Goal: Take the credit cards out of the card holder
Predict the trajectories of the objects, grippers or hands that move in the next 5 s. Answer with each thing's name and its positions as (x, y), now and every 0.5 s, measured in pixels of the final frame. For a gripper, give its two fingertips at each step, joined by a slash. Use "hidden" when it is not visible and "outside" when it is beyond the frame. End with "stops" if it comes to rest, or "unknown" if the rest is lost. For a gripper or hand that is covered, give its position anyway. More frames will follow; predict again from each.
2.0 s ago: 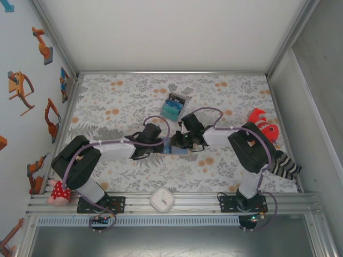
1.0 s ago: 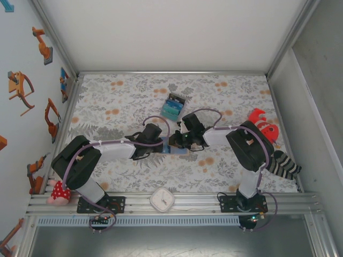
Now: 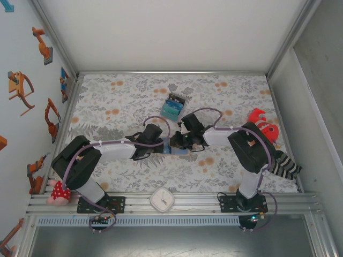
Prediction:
tan card holder with clear sleeves: (173, 146) (172, 146) (172, 146) (171, 146) (171, 146) (171, 147) (171, 147) (174, 147) (178, 147) stops
robot's left gripper: (159, 143)/(162, 143) (159, 143)/(162, 143) (158, 143)/(161, 143) (157, 143)/(161, 143) (156, 143)/(160, 143) (157, 143)/(160, 143) (157, 144)/(161, 144) (159, 145)/(161, 145) (160, 145)/(162, 144) (167, 142)/(169, 142) (168, 142)/(168, 142)

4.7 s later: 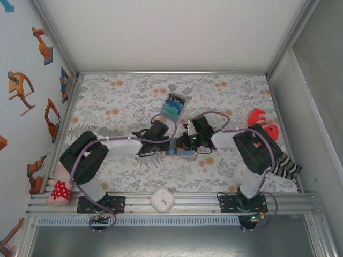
tan card holder with clear sleeves: (180, 147) (181, 147) (181, 147) (178, 146) (172, 145) stops
blue credit card: (171, 146) (174, 146) (177, 145) (183, 144) (185, 135) (182, 121) (177, 108) (174, 101) (173, 103) (173, 104) hidden
robot's left gripper: (167, 142)/(168, 142) (168, 142)/(168, 142) (168, 142)/(168, 142) (164, 142)/(164, 142) (155, 139)/(156, 139) (143, 131)/(154, 130) (133, 132)/(150, 129) (130, 131)/(148, 128) (128, 130)/(146, 127) (126, 130)/(144, 127) (119, 132)/(137, 126)
robot's right gripper: (173, 146)/(174, 146) (176, 146)/(176, 146) (180, 145)/(180, 145) (185, 145)/(185, 145) (186, 138)/(186, 138) (184, 109)/(184, 109) (177, 98)/(177, 98) (176, 101)/(177, 101) (176, 102)/(176, 102) (176, 104)/(177, 102) (176, 106)/(179, 103)

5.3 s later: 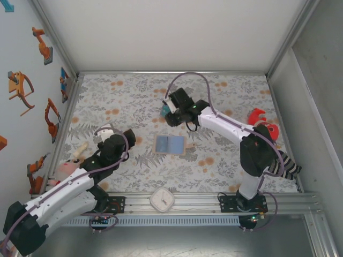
robot's left gripper: (110, 137)/(127, 129) (100, 142)/(116, 131) (100, 144)/(116, 133) (100, 144)/(116, 133) (104, 141)/(120, 131) (119, 131)/(137, 125) (137, 129)/(156, 128) (142, 137)/(157, 137) (146, 141)/(159, 142) (149, 143)/(158, 144) (150, 144)/(160, 145)
robot's right gripper: (167, 119)/(173, 116) (155, 143)/(162, 138) (153, 147)/(161, 143) (155, 149)/(161, 145) (158, 148)/(161, 147) (166, 146)/(169, 144) (176, 145)/(180, 143) (182, 143)/(187, 143) (175, 140)/(179, 140) (167, 144)/(170, 144) (165, 143)/(167, 143)

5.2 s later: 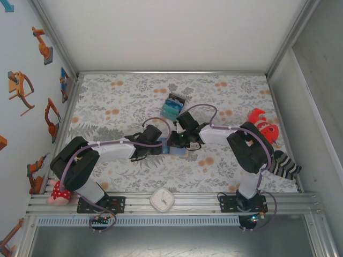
blue credit card: (164, 146) (164, 146) (164, 146) (164, 145) (163, 145) (163, 145) (166, 145) (168, 145) stops
robot's left gripper: (151, 145)/(160, 145) (152, 145)/(160, 145) (152, 145)/(159, 145) (153, 145)/(159, 145) (152, 145)/(159, 145) (153, 145)/(159, 145) (155, 144)/(160, 144) (155, 144)/(160, 144) (154, 144)/(161, 144) (163, 140)/(168, 141) (164, 142)/(167, 143)
robot's right gripper: (166, 144)/(168, 145) (168, 145)/(169, 145) (167, 145)/(169, 145) (166, 143)/(167, 143) (166, 143)/(167, 143) (166, 143)/(166, 143) (169, 145)/(169, 145) (172, 144)/(172, 144) (175, 144)/(175, 144) stops

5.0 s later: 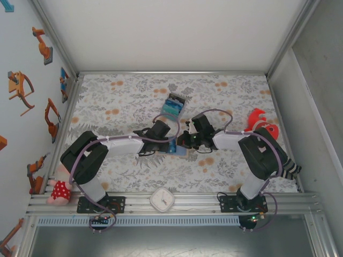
blue credit card: (171, 145) (170, 145) (171, 145) (179, 137) (184, 126) (177, 108) (174, 101) stops
robot's left gripper: (164, 142)/(167, 143) (164, 142)/(167, 143) (164, 142)/(167, 142) (161, 141)/(166, 142) (149, 128)/(165, 129) (133, 130)/(152, 128) (128, 130)/(147, 127) (127, 129)/(146, 126) (127, 129)/(146, 126) (126, 130)/(145, 126) (115, 133)/(132, 125)
robot's right gripper: (175, 143)/(175, 143) (171, 144)/(172, 145) (172, 144)/(173, 144) (179, 142)/(179, 142) (186, 125)/(186, 125) (180, 108)/(180, 108) (173, 100)/(173, 100) (173, 101)/(173, 101) (173, 104)/(175, 103) (176, 102)/(179, 100) (169, 124)/(177, 122)

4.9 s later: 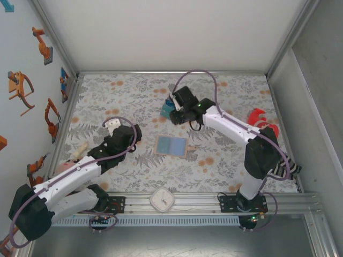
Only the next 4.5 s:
robot's left gripper: (116, 132)/(134, 125) (108, 139)/(123, 128) (103, 143)/(118, 130) (103, 143)/(118, 131) (103, 143)/(119, 131) (108, 138)/(124, 128) (121, 131)/(139, 125) (139, 132)/(157, 131) (143, 138)/(160, 139) (145, 142)/(161, 143)
robot's right gripper: (172, 117)/(178, 115) (155, 144)/(164, 140) (152, 146)/(161, 142) (155, 148)/(163, 145) (159, 146)/(162, 145) (164, 145)/(166, 144) (173, 143)/(177, 141) (184, 143)/(190, 142) (178, 139)/(180, 139) (170, 144)/(172, 144)

